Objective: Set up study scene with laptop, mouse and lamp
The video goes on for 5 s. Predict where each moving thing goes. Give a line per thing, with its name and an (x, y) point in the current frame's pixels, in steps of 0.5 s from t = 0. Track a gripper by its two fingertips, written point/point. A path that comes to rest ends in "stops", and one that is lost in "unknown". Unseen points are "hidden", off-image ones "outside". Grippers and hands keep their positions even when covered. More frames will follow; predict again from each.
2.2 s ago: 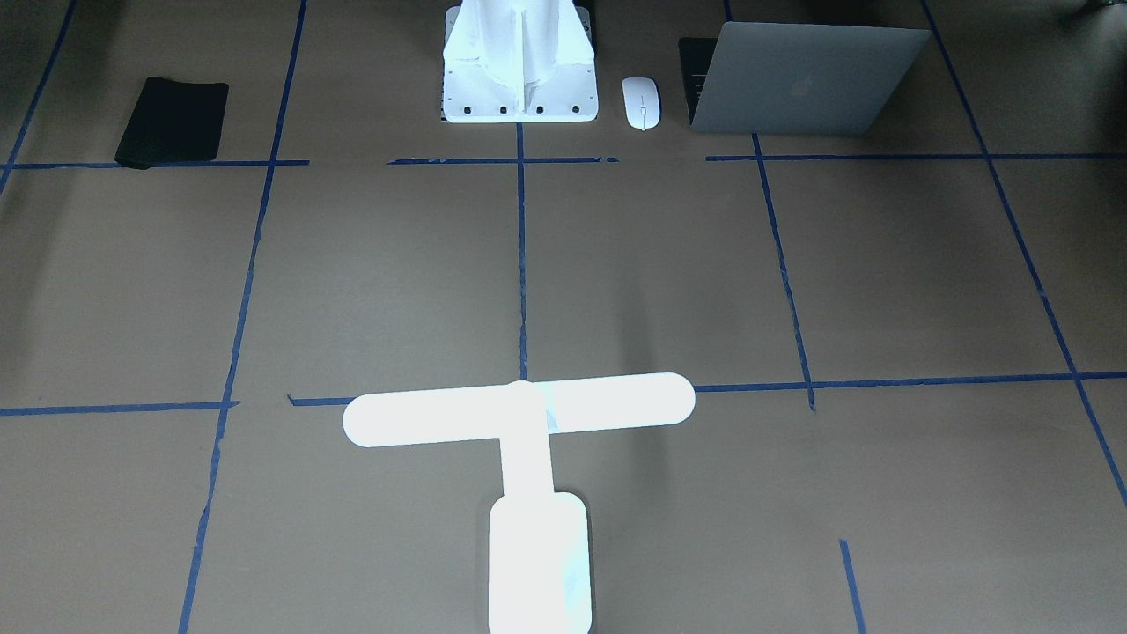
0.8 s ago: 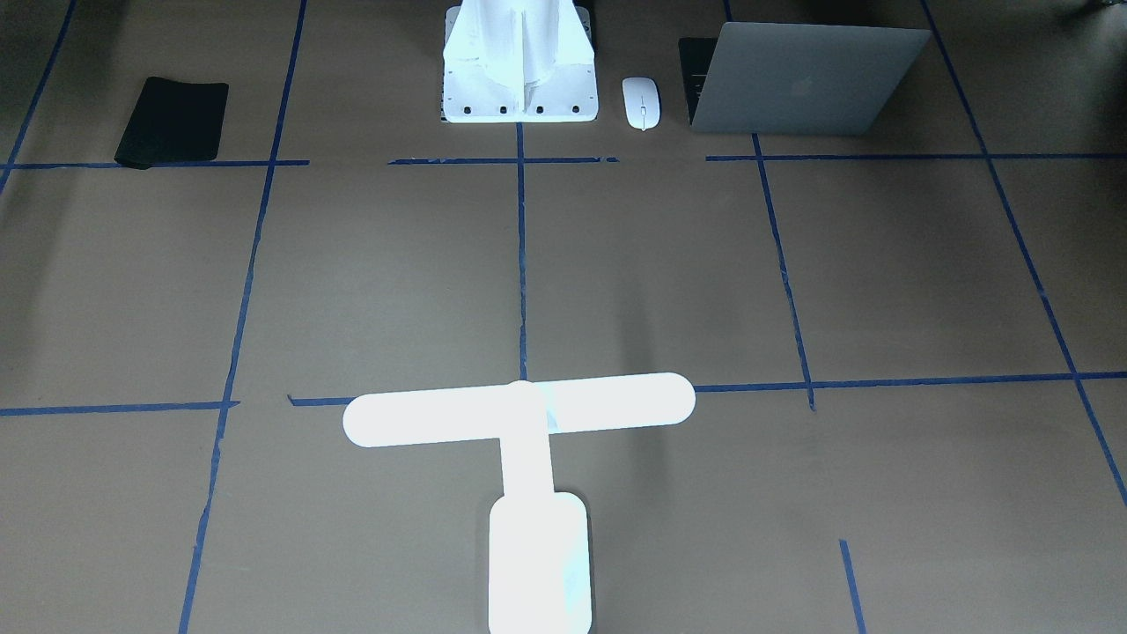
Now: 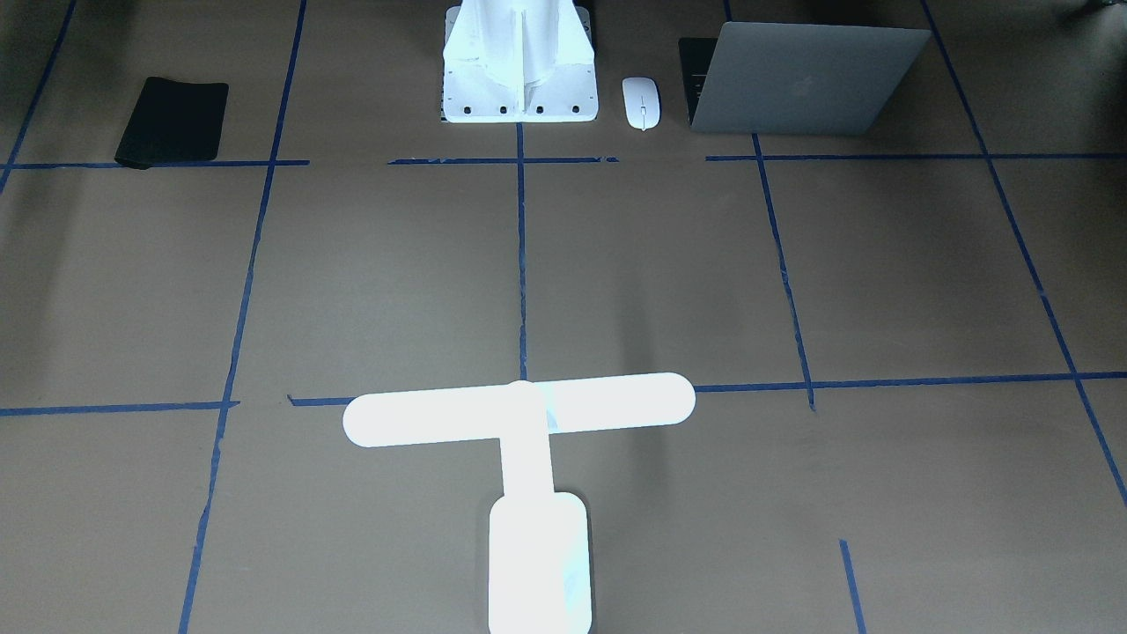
robot's left gripper: outside outside outside/(1102, 168) (992, 52)/(951, 80) (894, 36)/(869, 79) (843, 34)/(832, 82) (841, 24)/(835, 73) (830, 16)/(826, 66) (825, 15)/(823, 65) (823, 21)/(822, 69) (825, 49)/(826, 63)

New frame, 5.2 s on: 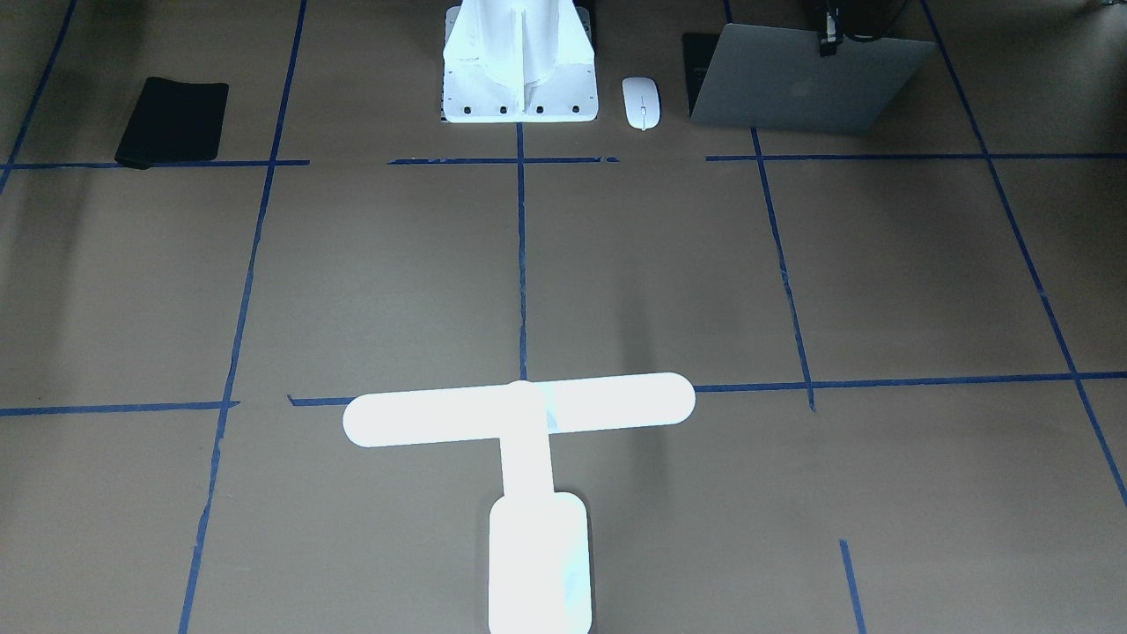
grey laptop: (799, 79) (831, 113) (862, 146) (843, 203) (780, 264) (677, 303) (632, 314) (592, 323) (560, 329) stops
robot's left gripper: (830, 58)/(830, 60) (874, 71)/(874, 73) (913, 102)/(914, 105) (896, 176)/(897, 179) (816, 240)/(817, 243) (700, 283)/(701, 286) (598, 320)/(598, 324) (579, 337)/(579, 340) (570, 336)/(570, 342) (560, 296)/(563, 350) (584, 246)/(576, 310)

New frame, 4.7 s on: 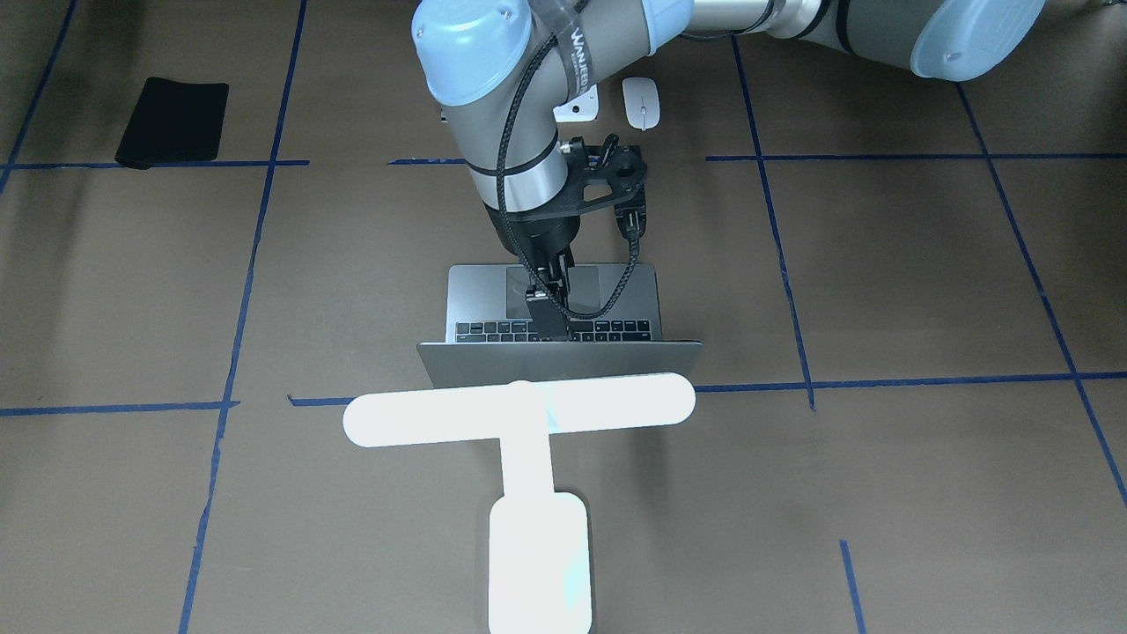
robot's left gripper: (566, 274)/(566, 340) (608, 210)/(589, 270) (659, 130)/(617, 170) (659, 105)/(607, 134) (658, 108)/(601, 128) (680, 124)/(621, 130) (688, 121)/(629, 124) stops
robot's right gripper: outside outside outside (84, 174)/(18, 168) (150, 152)/(91, 148) (180, 145)/(123, 140) (194, 135)/(138, 126) (163, 131)/(109, 126) (158, 132)/(104, 127) (157, 130)/(109, 126) (146, 131)/(129, 129)

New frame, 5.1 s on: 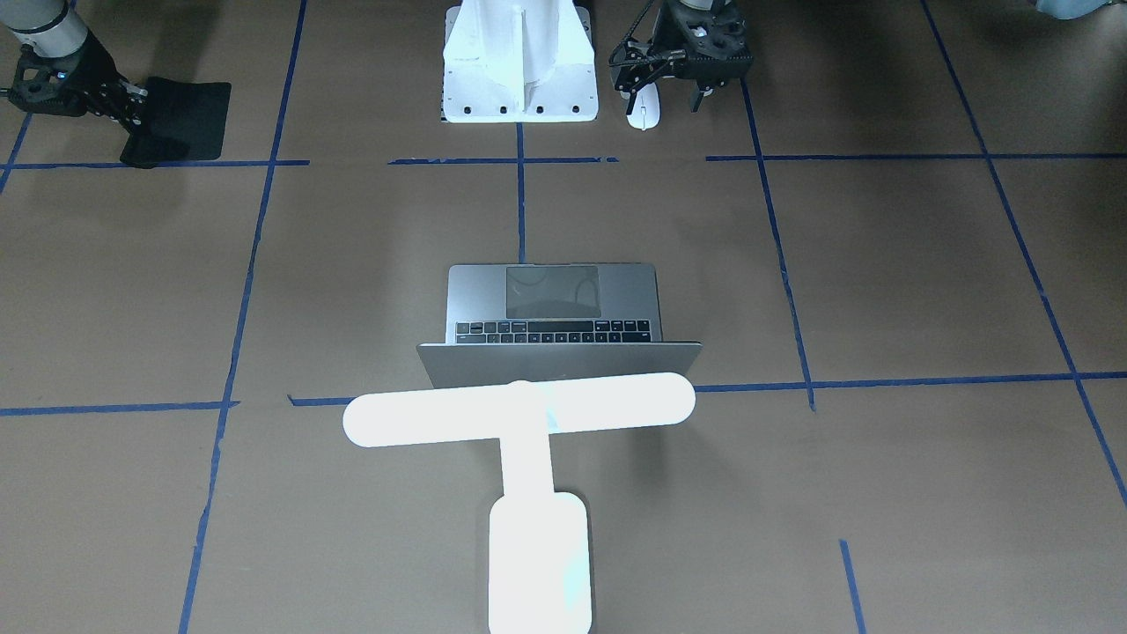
black mouse pad: (178, 122) (217, 141) (256, 161) (296, 190) (339, 244) (382, 297) (382, 314) (377, 328) stops
robot's left gripper: (688, 114)/(628, 117) (688, 114)/(628, 117) (691, 115)/(632, 118) (701, 113)/(642, 117) (709, 104)/(650, 109) (716, 96)/(656, 100) (716, 96)/(656, 100) (712, 96)/(653, 100) (691, 88)/(634, 88) (673, 94)/(620, 93) (668, 98)/(617, 97)
robot's right gripper: (144, 131)/(131, 129) (154, 126)/(153, 126) (212, 149)/(211, 149) (266, 185)/(265, 185) (322, 238)/(321, 238) (347, 303)/(346, 303) (348, 326)/(347, 326) (355, 326)/(317, 325) (311, 330)/(246, 327) (255, 307)/(180, 308) (239, 306)/(161, 306)

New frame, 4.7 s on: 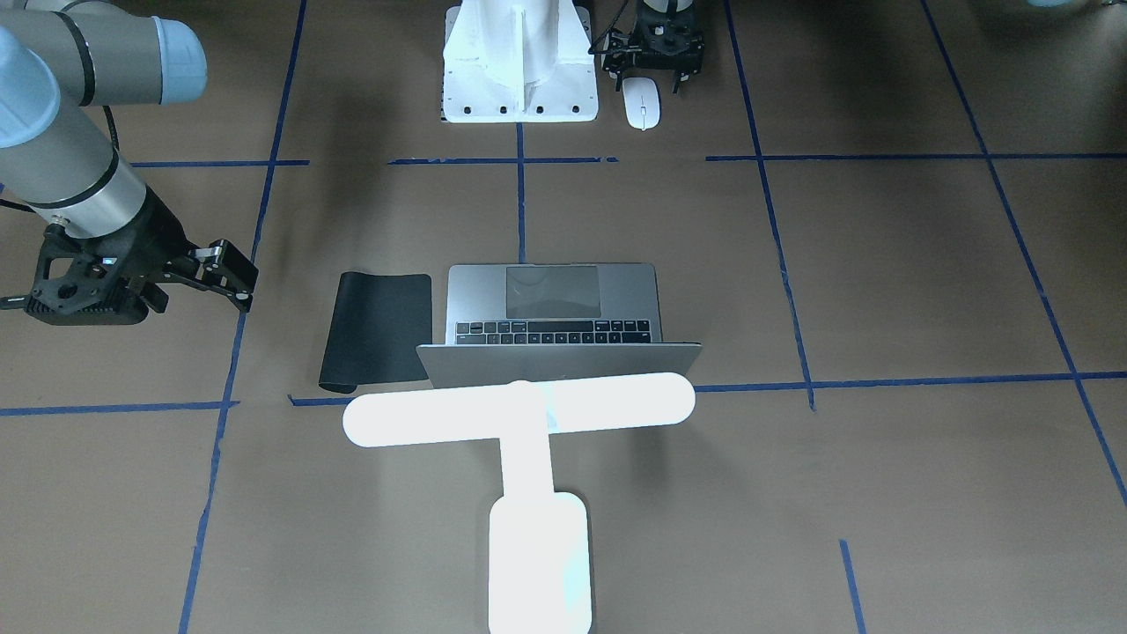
white computer mouse: (641, 102) (641, 102) (641, 102) (641, 102) (641, 102) (641, 103) (640, 104) (634, 111) (614, 134) (542, 191) (462, 252)
robot's left gripper: (669, 97)/(617, 96) (669, 100)/(619, 101) (666, 99)/(617, 99) (666, 102)/(616, 102) (665, 108)/(616, 109) (662, 113)/(617, 114) (652, 117)/(621, 117) (649, 132)/(616, 131) (604, 164)/(566, 161) (508, 230)/(468, 228) (428, 296)/(386, 293)
robot's right gripper: (246, 305)/(169, 306) (236, 306)/(158, 306) (234, 306)/(156, 306) (231, 307)/(154, 306) (229, 307)/(151, 306) (228, 307)/(150, 306) (225, 308)/(147, 307) (176, 297)/(95, 298) (51, 270)/outside outside outside

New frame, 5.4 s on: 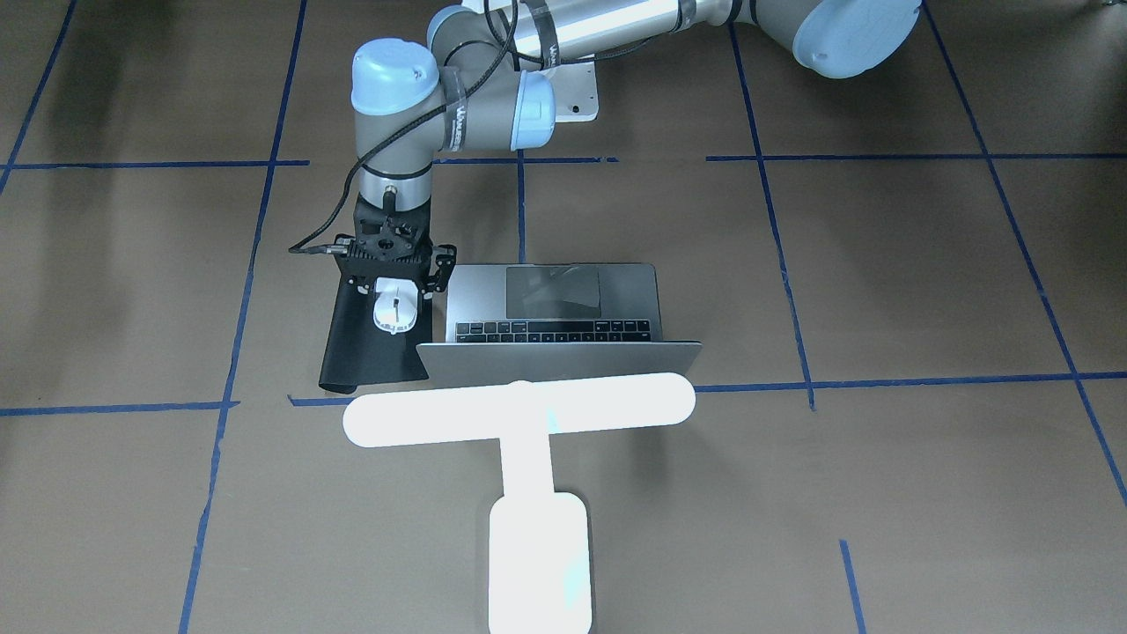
white computer mouse: (396, 303) (392, 317) (387, 331) stops
robot's left gripper: (414, 330)/(372, 326) (403, 336)/(357, 331) (405, 331)/(336, 323) (433, 317)/(365, 309) (544, 269)/(478, 262) (674, 252)/(607, 243) (820, 255)/(752, 245) (1035, 256)/(960, 246) outside/(1122, 233) outside outside

